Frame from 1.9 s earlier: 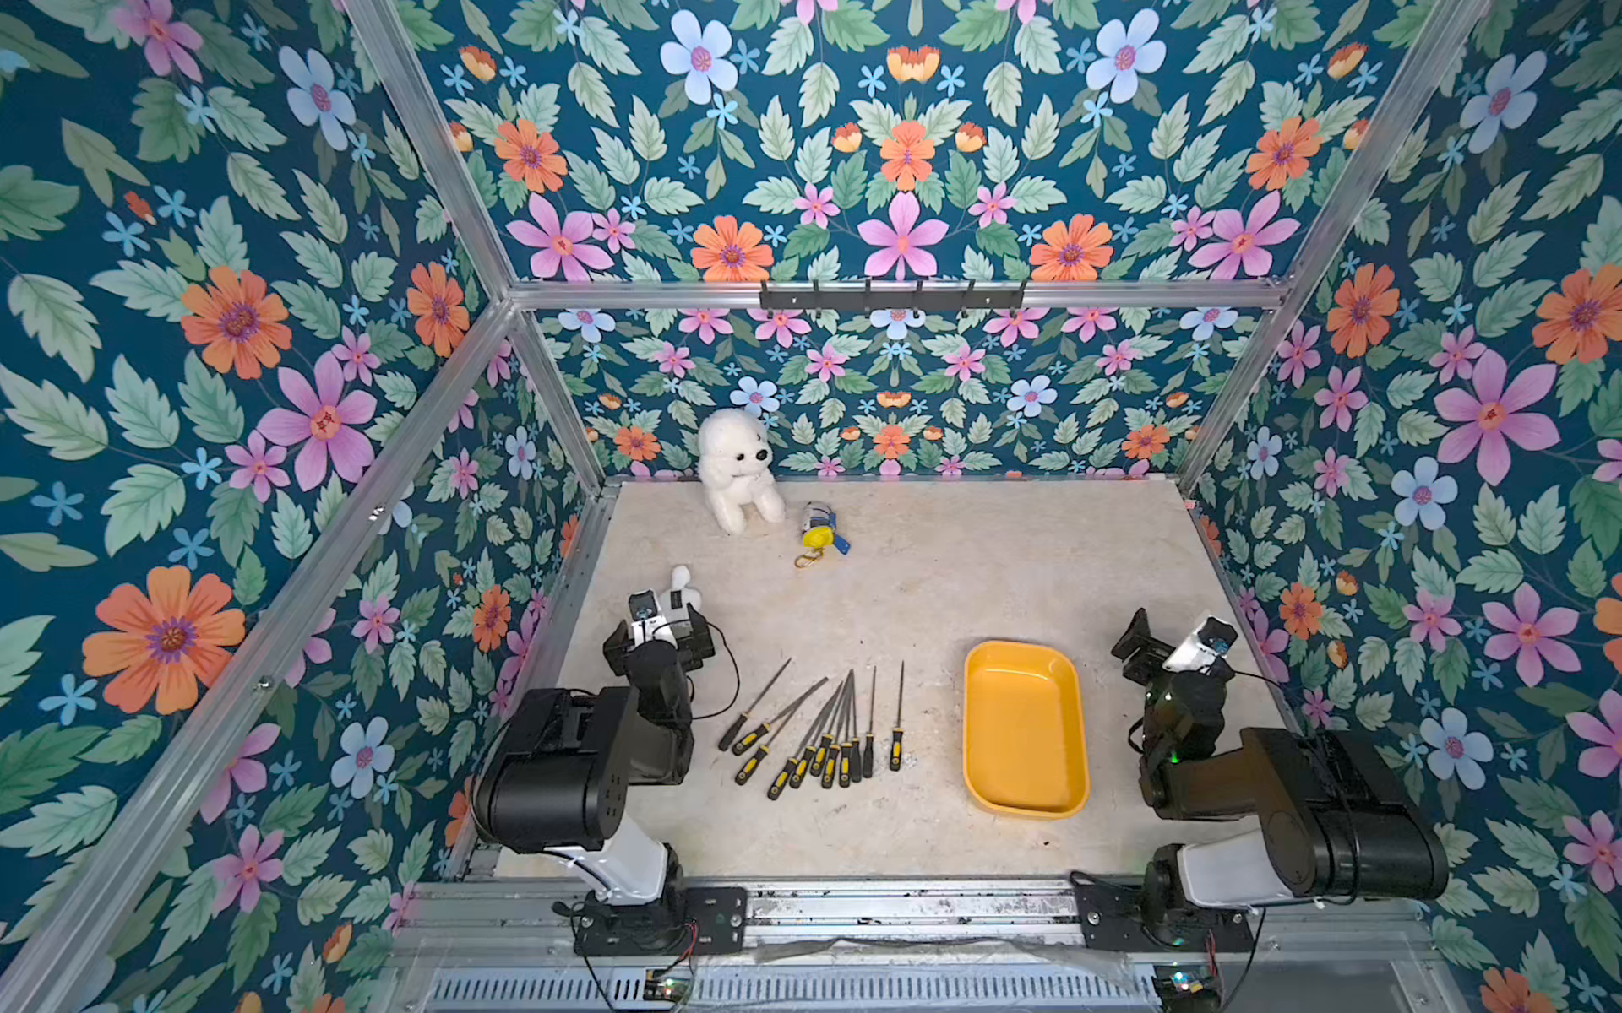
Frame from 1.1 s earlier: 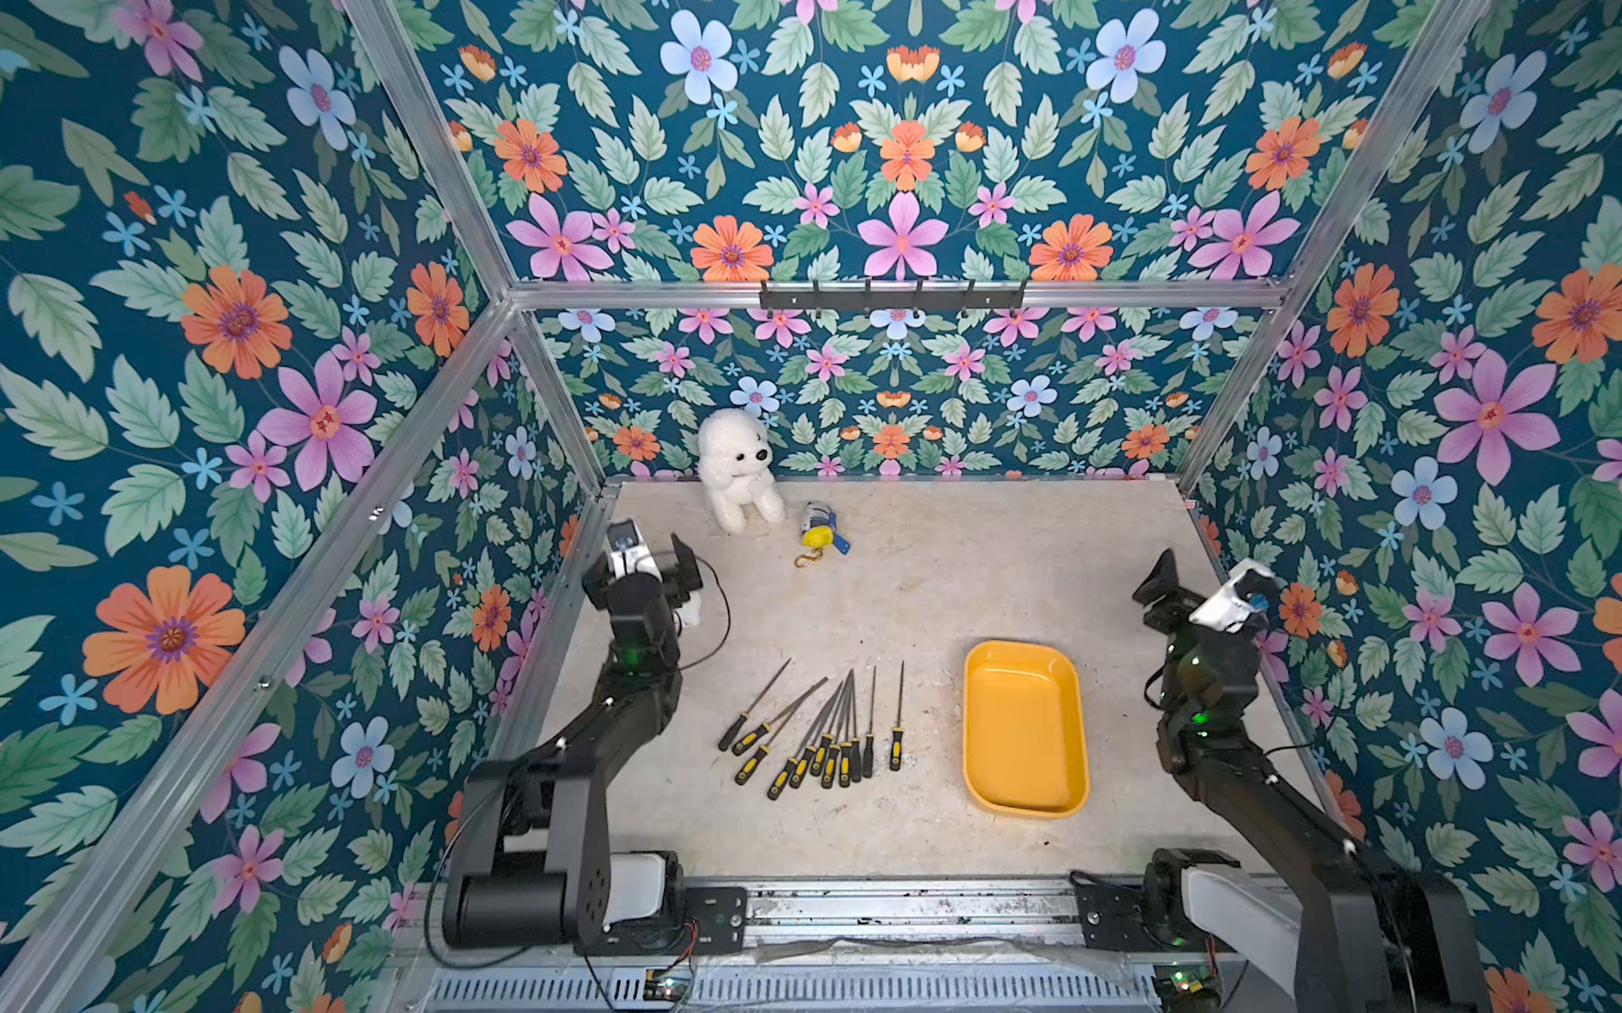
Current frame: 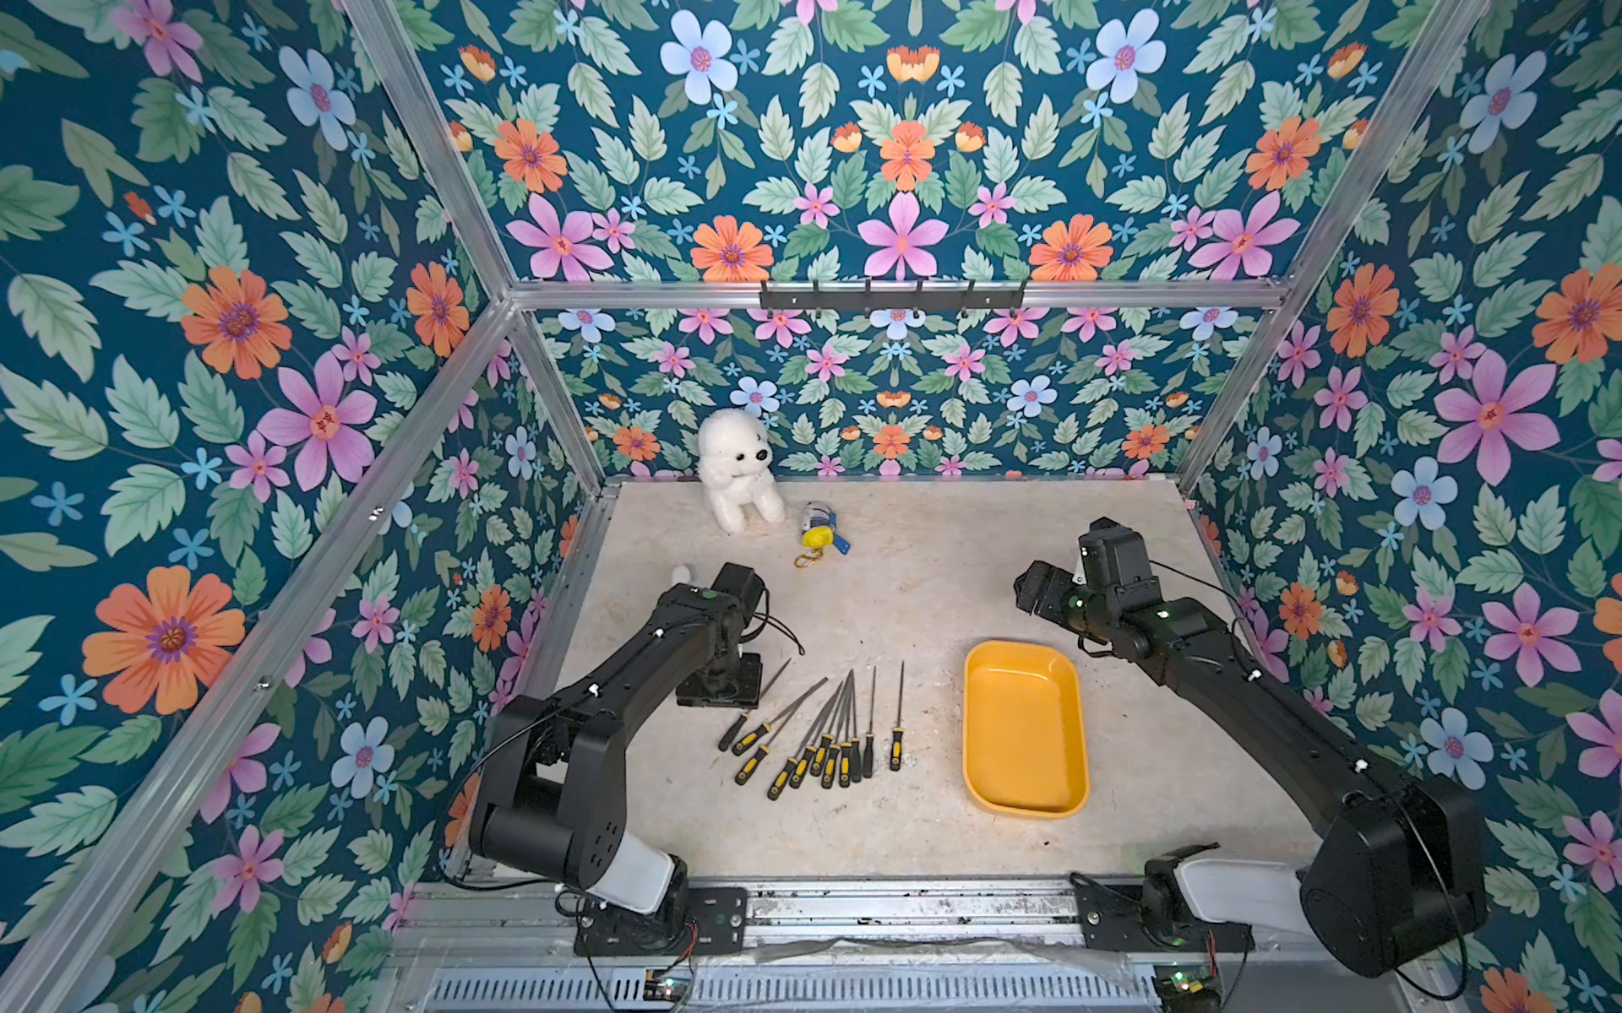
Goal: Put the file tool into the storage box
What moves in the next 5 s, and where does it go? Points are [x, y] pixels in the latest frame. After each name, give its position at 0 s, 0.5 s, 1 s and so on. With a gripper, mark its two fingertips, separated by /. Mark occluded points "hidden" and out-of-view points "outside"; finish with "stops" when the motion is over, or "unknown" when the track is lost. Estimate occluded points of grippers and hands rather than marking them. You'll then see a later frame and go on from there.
file with black and yellow handle: [750, 707] [757, 680] [765, 654] [800, 623] [905, 616] [944, 633] [973, 655] [1009, 682] [1044, 714] [1046, 745] [1042, 762]
left gripper: [689, 704]/[750, 707] [714, 686]/[757, 688] [738, 668]/[765, 669] [792, 643]/[803, 640] [905, 638]/[912, 628] [944, 656]/[952, 646] [940, 649]/[950, 637] [922, 629]/[938, 614] [902, 619]/[923, 601] [886, 637]/[906, 620] [878, 647]/[899, 629]
right gripper: [1016, 600]/[1026, 575] [1013, 600]/[1022, 575] [1009, 600]/[1017, 575] [995, 591]/[1005, 569] [958, 566]/[972, 554] [948, 570]/[956, 561] [971, 595]/[977, 589] [1009, 629]/[1017, 626] [1044, 667]/[1054, 667] [1045, 702]/[1055, 702] [1038, 719]/[1048, 719]

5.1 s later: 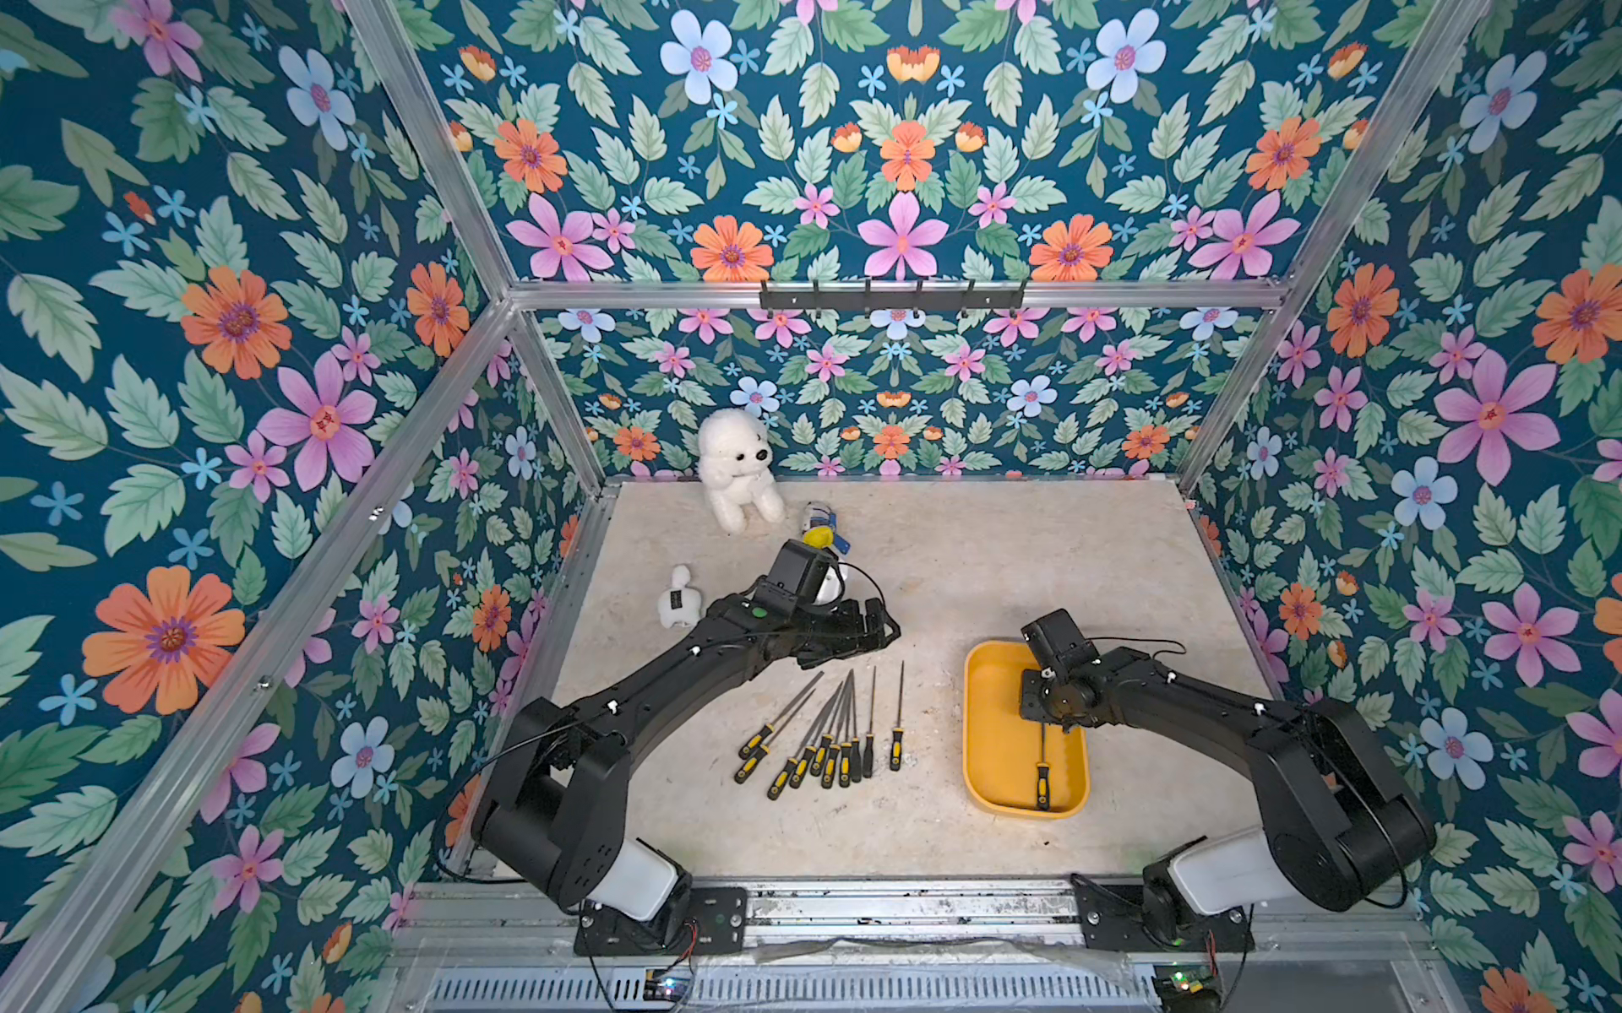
file with black and yellow handle: [897, 722] [897, 722] [897, 722] [905, 727] [930, 717] [986, 689] [988, 694] [1009, 704] [1028, 748] [1037, 762] [1037, 762]
left gripper: [877, 648]/[897, 631] [882, 669]/[907, 651] [874, 714]/[925, 709] [892, 752]/[917, 752] [922, 737]/[935, 737] [978, 717]/[986, 707] [981, 719]/[988, 709] [940, 666]/[961, 651] [902, 674]/[923, 657] [874, 683]/[898, 665] [834, 692]/[861, 674]
right gripper: [1037, 722]/[1047, 722] [1029, 714]/[1044, 714] [1026, 658]/[1047, 664] [1024, 666]/[1042, 671] [1026, 656]/[1039, 646] [1004, 608]/[1016, 600] [991, 636]/[999, 628] [1016, 643]/[1024, 641] [1025, 692]/[1034, 691] [1028, 711]/[1039, 711] [1025, 707]/[1041, 707]

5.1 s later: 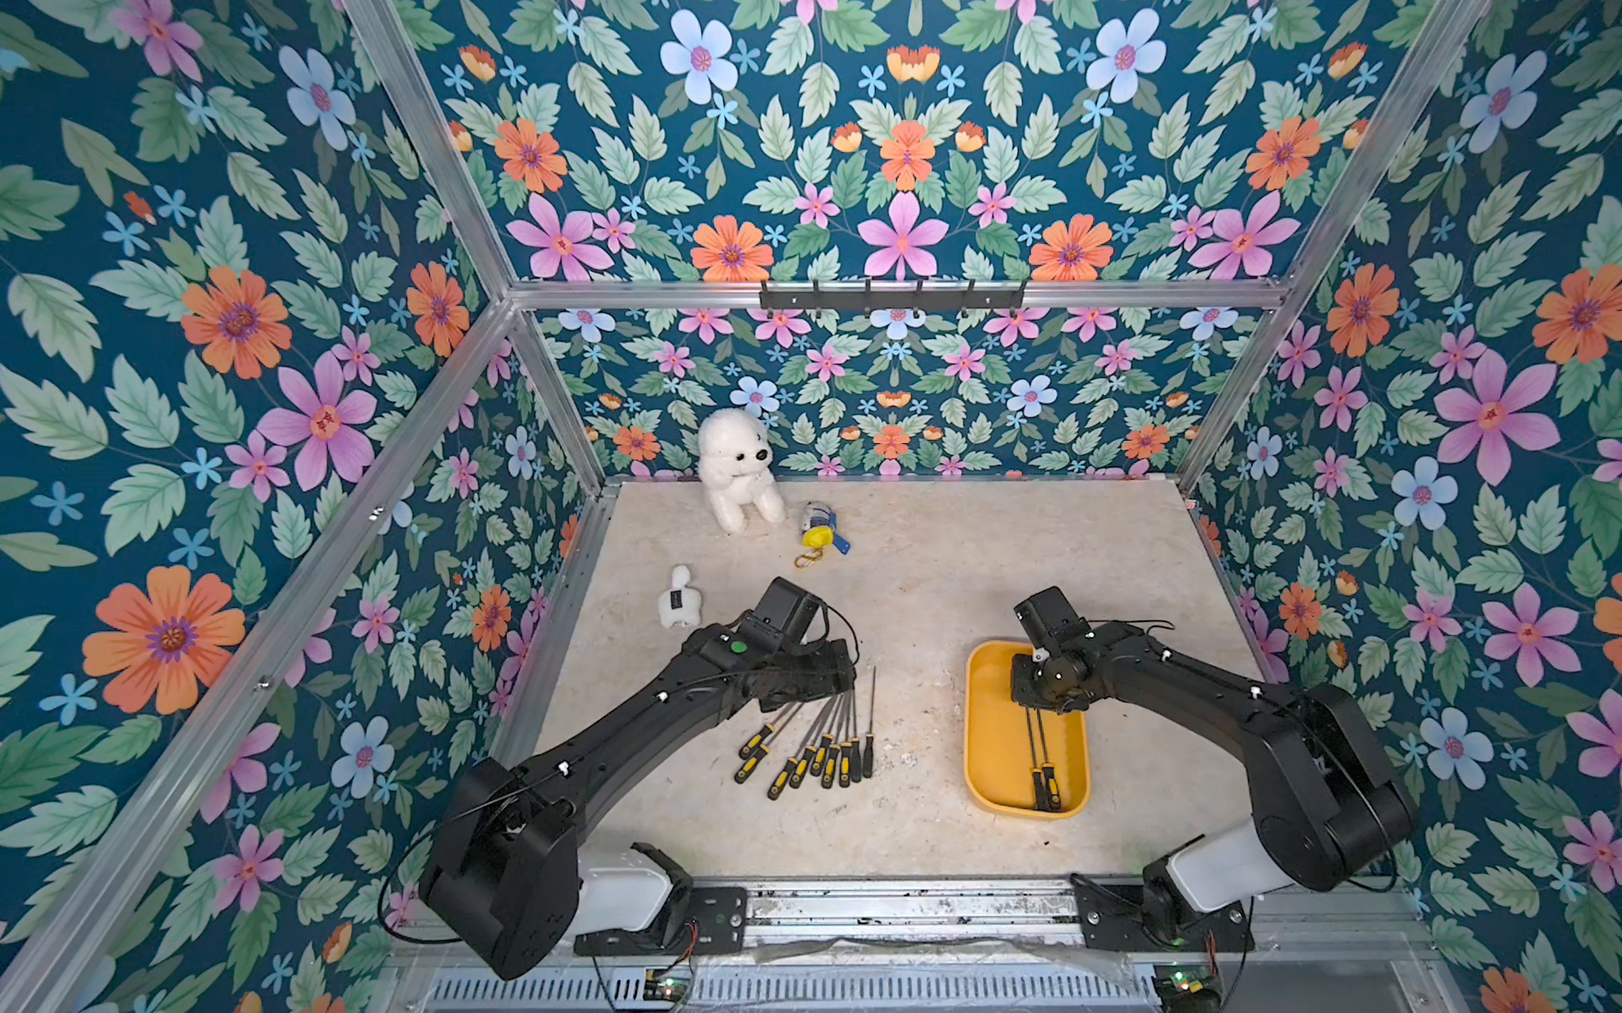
file with black and yellow handle: [775, 719] [775, 719] [775, 719] [775, 719] [775, 719] [781, 701] [811, 633] [907, 653] [923, 670] [939, 676] [993, 722]
left gripper: [826, 694]/[854, 676] [738, 750]/[773, 739] [725, 752]/[765, 747] [725, 755]/[765, 750] [725, 752]/[763, 747] [755, 735]/[767, 734] [803, 676]/[816, 671] [899, 688]/[910, 680] [916, 700]/[926, 690] [920, 703]/[933, 691] [884, 691]/[903, 677]
right gripper: [1024, 707]/[1042, 707] [1019, 674]/[1042, 679] [1019, 684]/[1042, 689] [1019, 689]/[1042, 694] [1019, 694]/[1042, 699] [1013, 684]/[1034, 688] [996, 636]/[1011, 631] [951, 615]/[964, 605] [940, 611]/[950, 603] [947, 615]/[954, 610] [990, 662]/[998, 661]

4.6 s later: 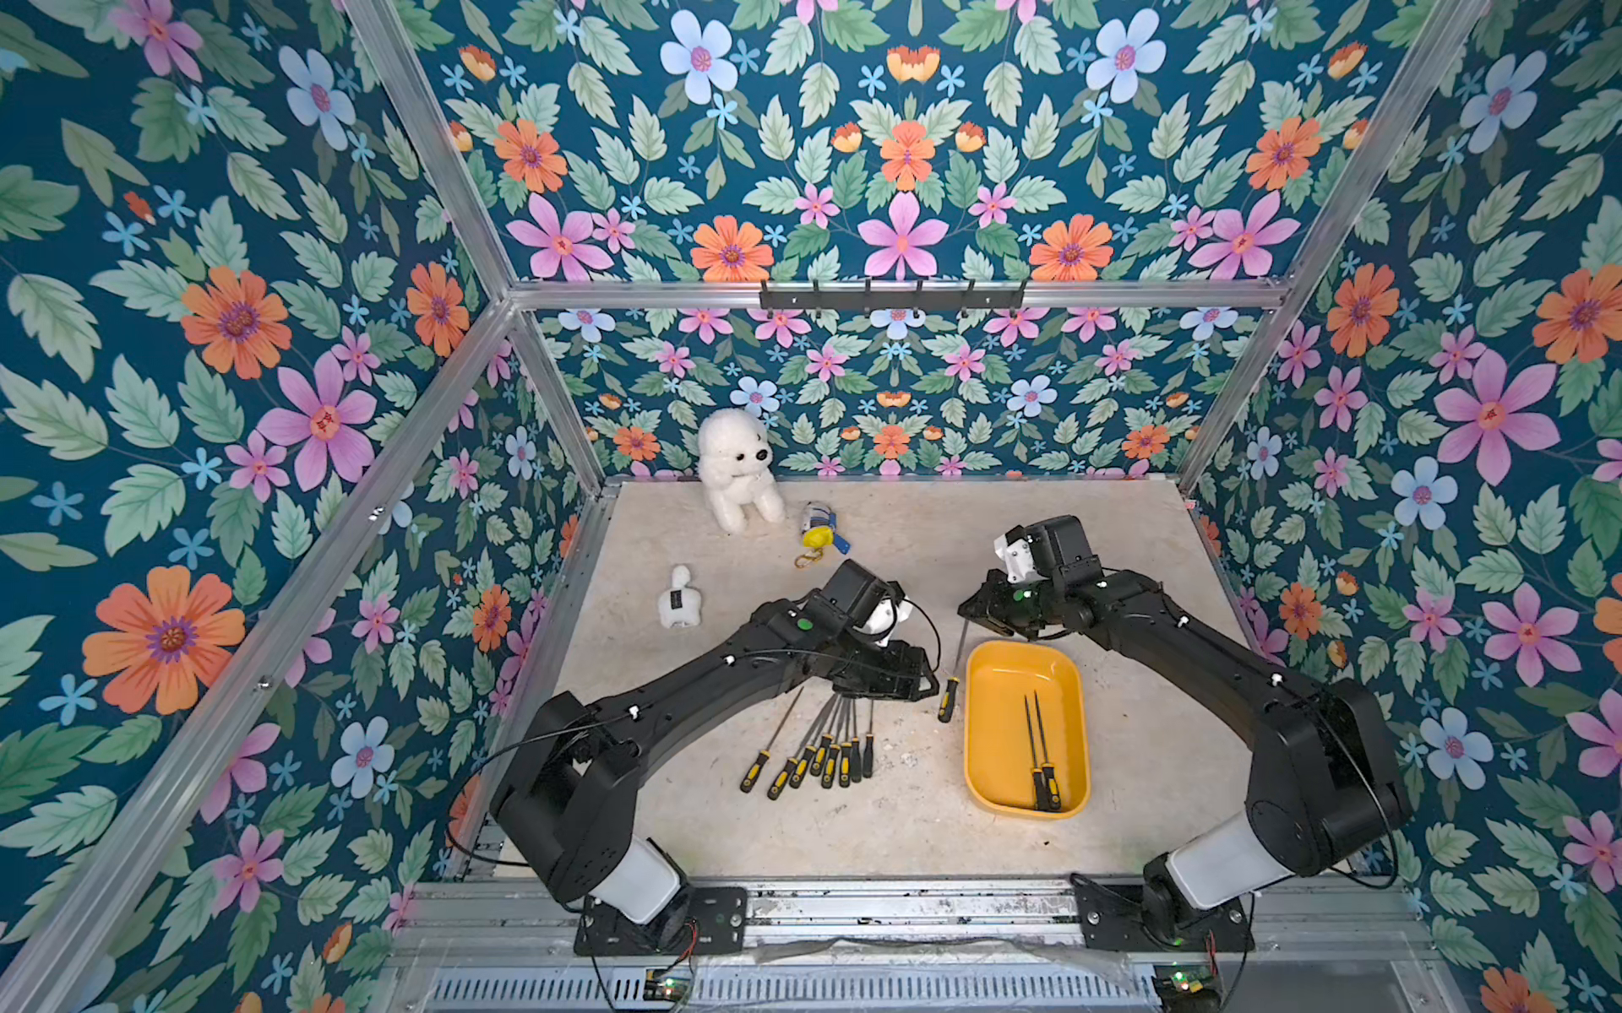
file with black and yellow handle: [956, 676] [1002, 733] [1024, 761] stops
file with black and yellow handle: [768, 745] [768, 745] [768, 745] [768, 745] [768, 745] [769, 746] [791, 722] [846, 695] [897, 681] [911, 683] [957, 689]
left gripper: [920, 696]/[938, 684] [875, 690]/[895, 675] [840, 691]/[862, 675] [814, 699]/[839, 681] [753, 747]/[790, 735] [740, 776]/[768, 771] [772, 753]/[786, 750] [831, 729]/[843, 724] [887, 719]/[897, 711] [895, 718]/[907, 710] [885, 700]/[904, 689]
right gripper: [961, 615]/[968, 613] [997, 674]/[1006, 673] [1013, 702]/[1026, 702] [1011, 704]/[1029, 704] [1008, 663]/[1029, 666] [1005, 648]/[1027, 653] [997, 646]/[1018, 651] [955, 631]/[972, 629] [911, 621]/[923, 612] [917, 623]/[926, 619] [962, 626]/[970, 625]

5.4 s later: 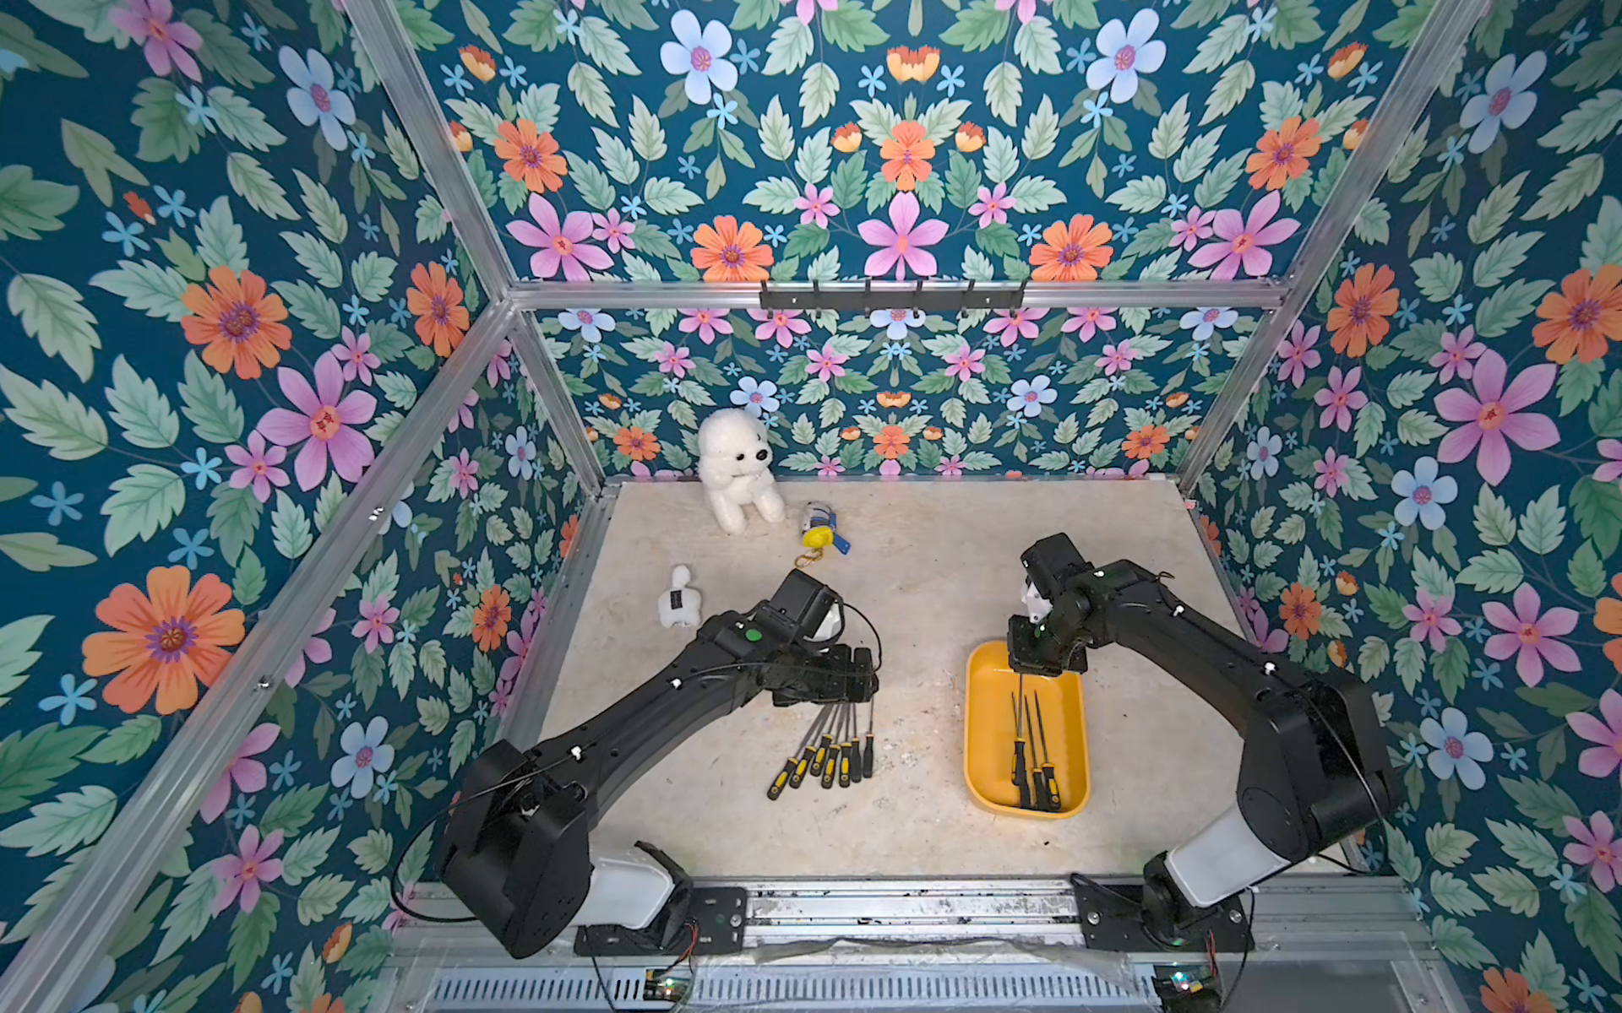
file with black and yellow handle: [798, 750] [798, 750] [798, 750] [798, 750] [798, 750] [798, 750] [798, 750] [797, 746] [815, 719] [880, 687] [901, 694]
left gripper: [857, 696]/[879, 681] [843, 712]/[867, 697] [815, 727]/[846, 713] [779, 746]/[818, 734] [750, 779]/[792, 774] [753, 783]/[792, 777] [748, 785]/[788, 777] [770, 780]/[785, 777] [792, 755]/[807, 752] [871, 725]/[881, 717] [883, 730]/[897, 719]
right gripper: [1014, 671]/[1024, 671] [1006, 689]/[1016, 689] [999, 688]/[1016, 689] [993, 675]/[1019, 678] [993, 645]/[1019, 650] [992, 649]/[1018, 654] [989, 651]/[1014, 656] [986, 656]/[1010, 661] [977, 652]/[998, 655] [932, 624]/[947, 617] [930, 630]/[942, 626]

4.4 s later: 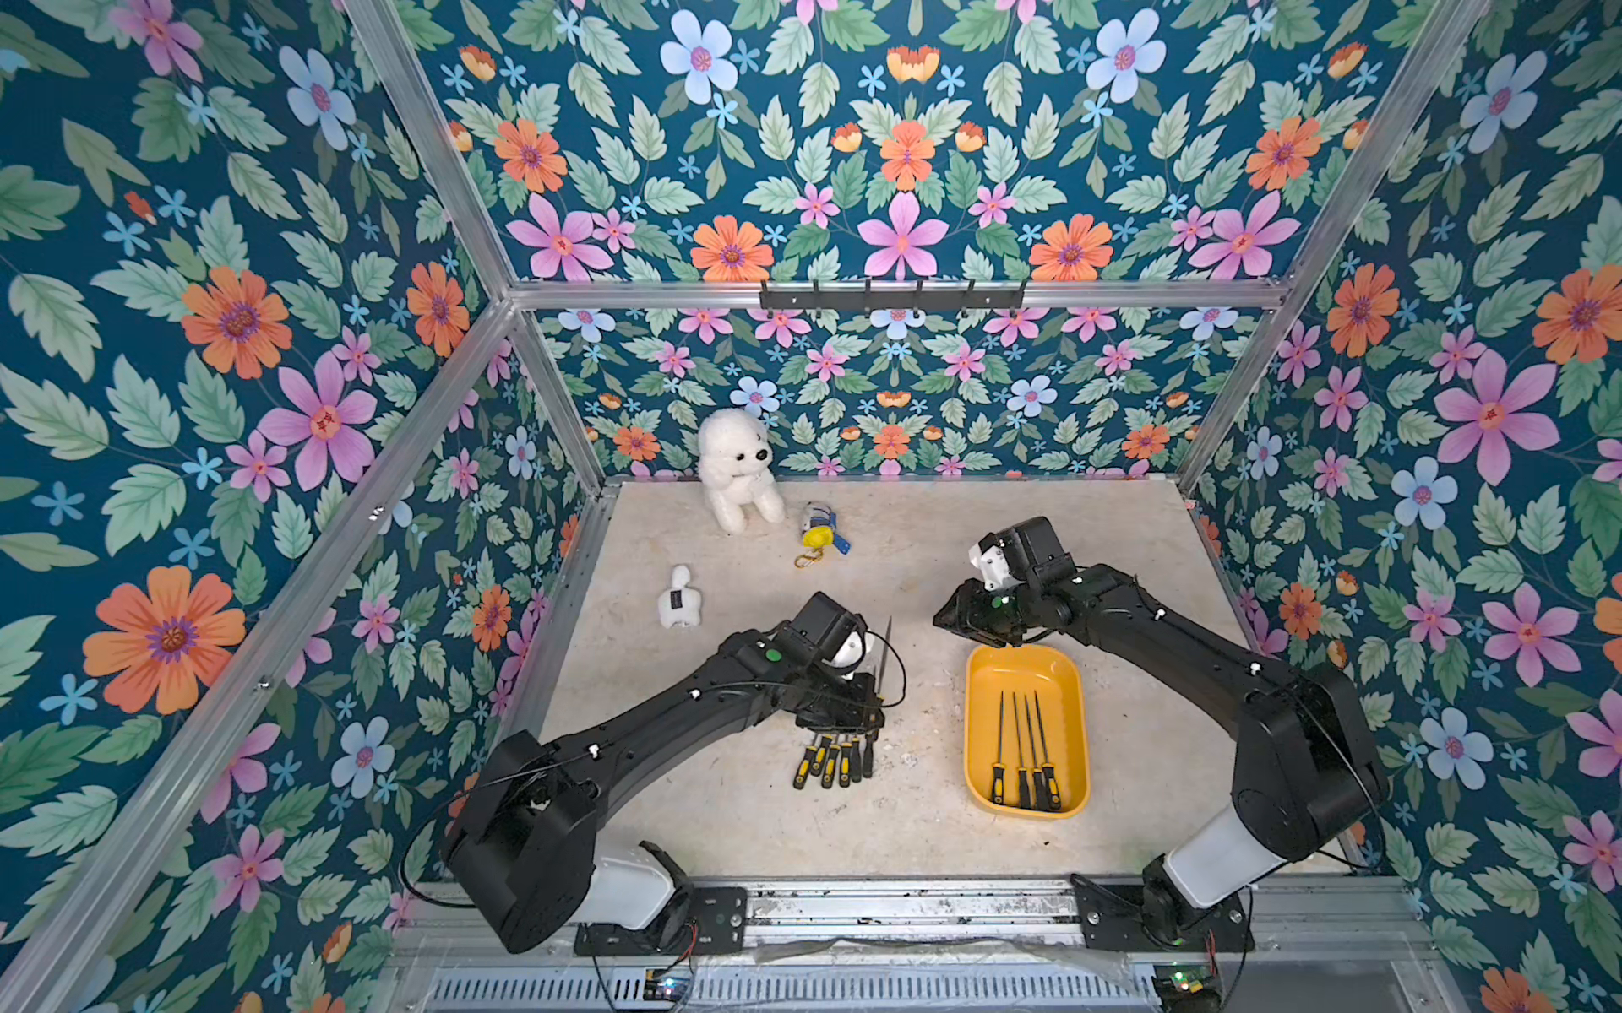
file with black and yellow handle: [877, 686] [898, 693] [920, 701] [1001, 717] [990, 741] [981, 745] stops
file with black and yellow handle: [816, 739] [816, 739] [816, 739] [816, 739] [816, 739] [816, 739] [816, 739] [816, 739] [816, 739] [819, 727] [869, 693]
left gripper: [869, 724]/[879, 717] [881, 729]/[895, 719] [893, 734]/[910, 721] [877, 732]/[895, 719] [866, 741]/[886, 726] [857, 747]/[879, 732] [816, 760]/[847, 745] [773, 788]/[811, 777] [791, 777]/[806, 775] [798, 765]/[814, 762] [860, 733]/[870, 724]
right gripper: [933, 623]/[948, 615] [930, 629]/[943, 625] [928, 635]/[938, 634] [1004, 653]/[1014, 653] [986, 680]/[996, 680] [976, 687]/[992, 689] [973, 656]/[996, 661] [978, 648]/[999, 653] [978, 653]/[999, 658] [973, 651]/[991, 653] [918, 634]/[934, 641]

